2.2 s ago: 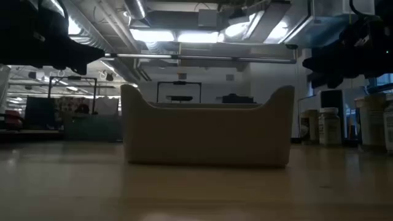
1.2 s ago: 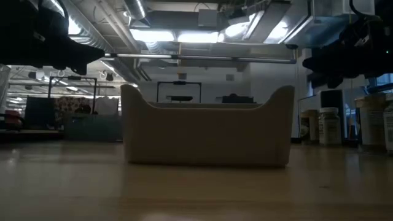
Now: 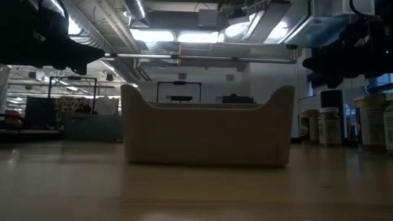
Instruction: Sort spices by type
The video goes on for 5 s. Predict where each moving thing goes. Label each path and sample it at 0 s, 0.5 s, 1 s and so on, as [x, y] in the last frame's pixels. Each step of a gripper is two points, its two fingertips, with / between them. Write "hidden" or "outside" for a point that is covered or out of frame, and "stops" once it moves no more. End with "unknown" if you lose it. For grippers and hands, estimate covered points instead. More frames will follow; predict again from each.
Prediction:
robot's left gripper: [103, 56]/[103, 56] [103, 56]/[103, 56] [102, 31]/[102, 31] [105, 26]/[105, 26] [135, 31]/[135, 31] [171, 42]/[171, 42] [179, 55]/[179, 54] [192, 66]/[197, 63] [192, 75]/[201, 74] [193, 83]/[202, 82] [197, 90]/[206, 89]
robot's right gripper: [303, 67]/[302, 68] [303, 67]/[302, 68] [303, 67]/[302, 68] [301, 59]/[301, 60] [300, 62]/[300, 63] [300, 62]/[300, 63] [301, 55]/[301, 56] [299, 50]/[299, 51] [290, 34]/[290, 35] [265, 27]/[266, 27] [253, 36]/[253, 35]

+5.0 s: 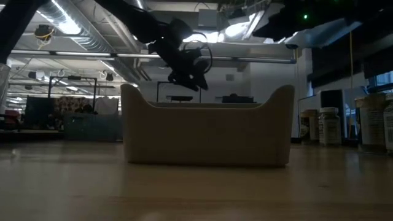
clear spice jar: hidden hidden hidden hidden hidden hidden hidden [171, 71] [139, 63] [120, 74] [110, 91]
robot's left gripper: [197, 90]/[206, 89] [198, 101]/[206, 101] [198, 110]/[206, 110] [197, 112]/[206, 112] [199, 117]/[208, 118] [201, 116]/[207, 117] [200, 92]/[205, 92] [172, 56]/[177, 56] [143, 49]/[148, 50] [117, 70]/[123, 71] [108, 93]/[115, 95]
robot's right gripper: [253, 36]/[253, 35] [254, 46]/[255, 46] [254, 46]/[254, 46] [253, 46]/[254, 46] [253, 46]/[254, 46] [253, 46]/[254, 46] [253, 46]/[254, 46] [253, 46]/[254, 46] [253, 46]/[254, 46] [252, 48]/[252, 48] [247, 53]/[248, 53]

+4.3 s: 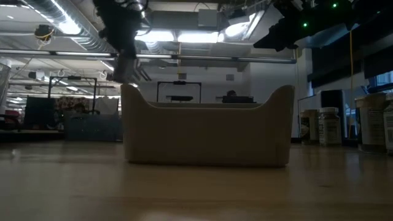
clear spice jar: [124, 68] [114, 84] [104, 101] [95, 117] [95, 118] [94, 119] stops
robot's left gripper: [127, 59]/[132, 60] [112, 86]/[118, 88] [104, 100]/[111, 103] [99, 105]/[107, 109] [99, 106]/[107, 109] [100, 106]/[108, 108] [99, 110]/[107, 113] [98, 109]/[108, 113] [118, 79]/[127, 79] [161, 57]/[166, 52] [184, 42]/[188, 39]
robot's right gripper: [253, 46]/[254, 46] [248, 52]/[249, 52] [247, 53]/[248, 53] [247, 53]/[248, 53] [247, 53]/[248, 52] [247, 53]/[248, 52] [247, 53]/[248, 52] [247, 53]/[248, 52] [247, 53]/[248, 52] [248, 54]/[249, 54] [260, 49]/[260, 48]

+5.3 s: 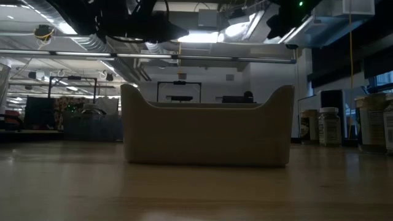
robot's left gripper: [184, 37]/[188, 35] [184, 44]/[188, 44] stops
robot's right gripper: [269, 38]/[270, 37] [288, 51]/[289, 50] [308, 80]/[308, 79] [315, 90]/[322, 87] [313, 92]/[324, 87] [315, 97]/[328, 91] [324, 110]/[337, 104] [323, 115]/[338, 109] [318, 123]/[333, 117] [319, 123]/[330, 118] [314, 121]/[324, 118]

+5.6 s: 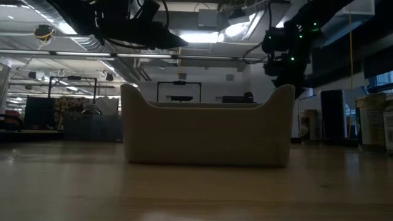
spice jar with white lid and label: hidden [244, 98] [222, 83] hidden hidden hidden hidden hidden hidden hidden hidden
robot's left gripper: [184, 44]/[188, 44] [184, 43]/[188, 44] [184, 44]/[188, 44] [184, 44]/[187, 45] [184, 44]/[187, 45] [184, 44]/[187, 45] [184, 44]/[187, 45] [184, 44]/[187, 45] [184, 44]/[188, 44] [188, 43]/[188, 41] [207, 73]/[211, 71]
robot's right gripper: [276, 107]/[283, 108] [242, 88]/[247, 91] [222, 74]/[227, 78] [220, 101]/[225, 103] [220, 112]/[224, 114] [220, 114]/[223, 116] [220, 115]/[222, 118] [214, 113]/[219, 117] [231, 93]/[234, 99] [244, 104]/[248, 108] [245, 115]/[250, 118]

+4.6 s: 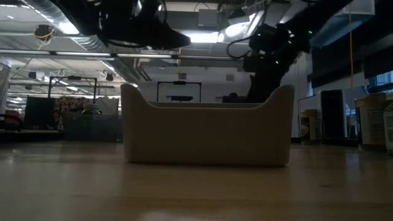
spice jar with white lid and label: hidden hidden hidden hidden hidden hidden hidden [177, 96] [151, 100] [125, 104] [119, 110]
robot's left gripper: [190, 45]/[191, 43] [210, 81]/[214, 77] [217, 92]/[222, 90] [218, 103]/[221, 105] [220, 116]/[222, 118] [219, 114]/[221, 116] [210, 90]/[213, 90] [181, 84]/[184, 84] [150, 77]/[154, 78] [128, 91]/[135, 93] [120, 101]/[129, 103]
robot's right gripper: [244, 105]/[249, 109] [245, 116]/[250, 119] [247, 120]/[251, 122] [248, 122]/[252, 124] [248, 125]/[253, 126] [248, 129]/[253, 130] stops

